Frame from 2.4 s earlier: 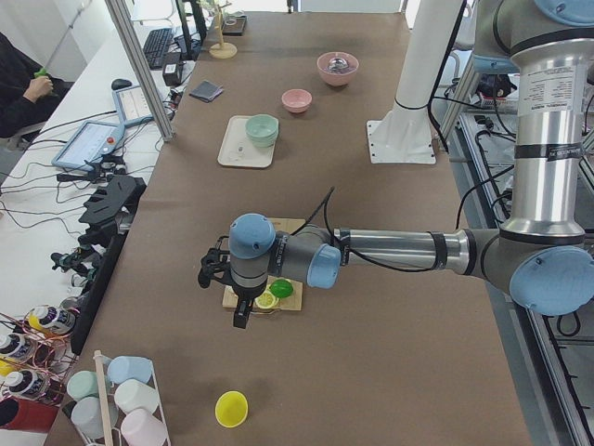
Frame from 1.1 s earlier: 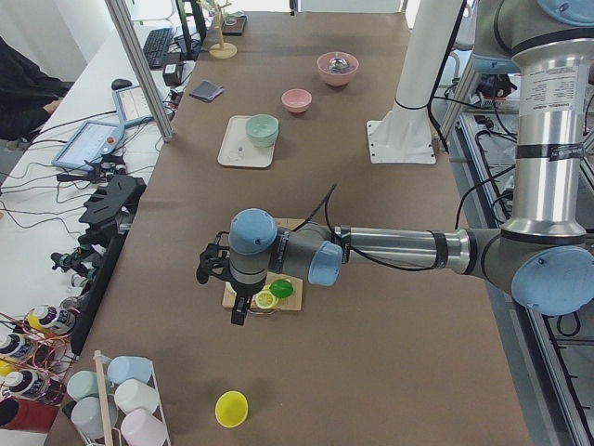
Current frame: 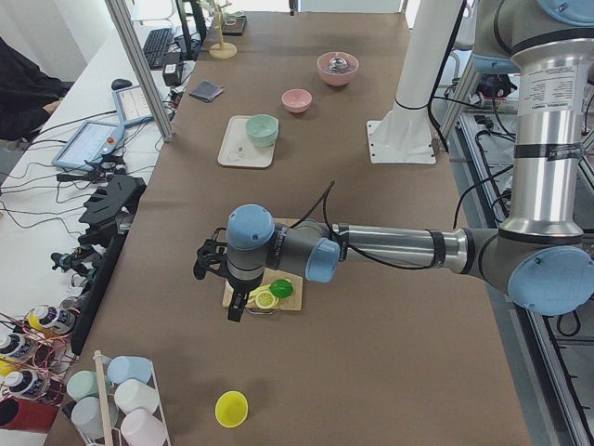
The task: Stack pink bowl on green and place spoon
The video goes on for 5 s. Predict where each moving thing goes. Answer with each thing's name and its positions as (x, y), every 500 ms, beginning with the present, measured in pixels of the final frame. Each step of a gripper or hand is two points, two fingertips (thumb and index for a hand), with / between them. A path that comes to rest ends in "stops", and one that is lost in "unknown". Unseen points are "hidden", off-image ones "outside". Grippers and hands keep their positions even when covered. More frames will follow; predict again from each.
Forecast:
person's hand: (58, 100)/(63, 102) (58, 100)/(63, 102) (58, 100)/(63, 102) (58, 100)/(63, 102) (58, 100)/(63, 102) (58, 100)/(63, 102) (59, 98)/(64, 100) (60, 95)/(65, 97) (63, 88)/(68, 91) (73, 69)/(79, 73) (75, 68)/(80, 72)
robot's left gripper: (238, 314)/(248, 282) (238, 314)/(248, 282) (238, 314)/(249, 282) (240, 316)/(251, 283) (240, 316)/(251, 284) (240, 315)/(251, 283) (235, 309)/(246, 278) (227, 289)/(240, 260) (226, 274)/(238, 246) (225, 269)/(238, 242) (227, 269)/(239, 242)
robot's right gripper: (292, 14)/(293, 7) (292, 14)/(293, 6) (292, 14)/(293, 6) (292, 14)/(294, 7) (292, 14)/(294, 7) (292, 14)/(293, 7) (291, 14)/(292, 7) (279, 20)/(278, 13) (267, 35)/(263, 30) (271, 62)/(263, 58) (280, 83)/(272, 79)

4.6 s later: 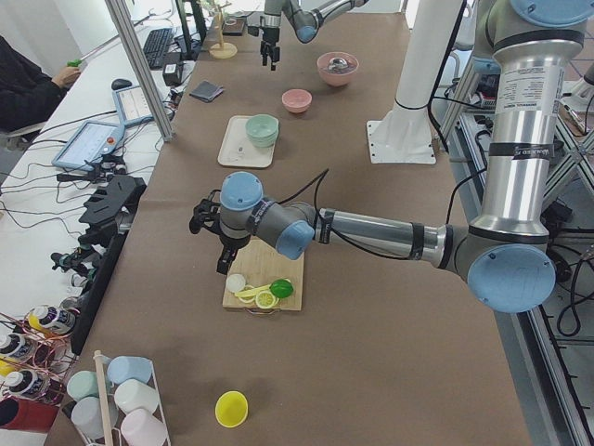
small pink bowl: (296, 100) (296, 100) (294, 99) (289, 94) (284, 89) (278, 84) (272, 79) (265, 73) stops
robot's left gripper: (226, 269)/(238, 241) (227, 269)/(239, 242) (228, 268)/(240, 241) (228, 266)/(241, 239) (231, 255)/(242, 229) (236, 233)/(241, 209) (231, 232)/(235, 212) (234, 238)/(238, 219) (240, 240)/(243, 225) (242, 241)/(244, 229) (244, 241)/(245, 231)
robot's right gripper: (272, 66)/(264, 61) (282, 85)/(274, 81) (294, 100)/(286, 96) (291, 98)/(290, 98) (283, 90)/(283, 90) (272, 80)/(272, 80) (265, 73)/(264, 73) (260, 71)/(260, 70) stops

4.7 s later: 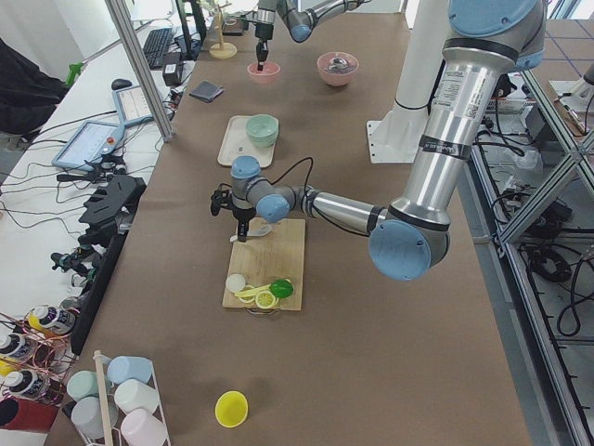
small pink bowl: (264, 72) (261, 70) (259, 67) (257, 82) (260, 102) (263, 113) (264, 116) (264, 118) (263, 120) stops
white spoon: (253, 232) (256, 221) (258, 209) (256, 182) (254, 167) (252, 165) (252, 167) (250, 169) (249, 166) (249, 157) (251, 139)
robot's left gripper: (243, 241)/(245, 230) (244, 238)/(245, 233) (248, 221)/(249, 217) (250, 189)/(250, 185) (245, 170)/(245, 166) (245, 169)/(245, 165) (245, 171)/(245, 167) (243, 173)/(243, 170) (242, 173)/(242, 169) (245, 159)/(245, 156) (252, 129)/(251, 126)
robot's right gripper: (260, 70)/(260, 70) (260, 70)/(259, 70) (257, 67)/(257, 67) (253, 74)/(253, 74) (258, 102)/(258, 102) (260, 111)/(260, 111) (261, 113)/(261, 112) (261, 114)/(261, 114) (258, 113)/(257, 109) (252, 104)/(252, 98) (249, 88)/(248, 84)

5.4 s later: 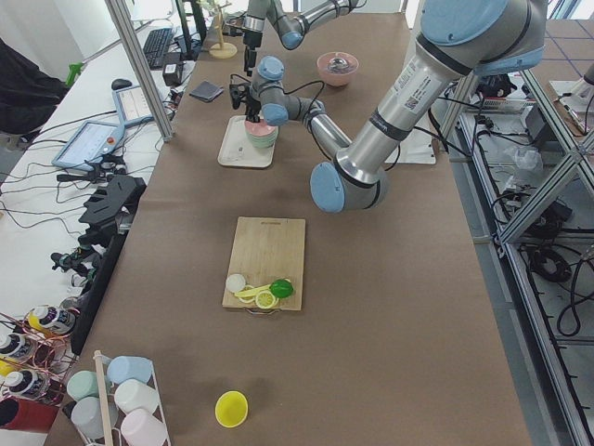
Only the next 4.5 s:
robot's left gripper: (248, 120)/(247, 116) (253, 119)/(251, 113) (251, 130)/(250, 110) (242, 148)/(245, 128) (236, 182)/(240, 162) (241, 237)/(246, 213) (244, 289)/(248, 260) (249, 307)/(250, 275) (251, 310)/(252, 278) (252, 314)/(253, 282)
robot's right gripper: (249, 76)/(246, 72) (248, 70)/(244, 65) (247, 63)/(244, 58) (254, 46)/(250, 41) (264, 39)/(262, 32) (267, 32)/(266, 24) (272, 21)/(273, 12) (284, 18)/(286, 10) (289, 15)/(291, 7) (288, 12)/(291, 4)

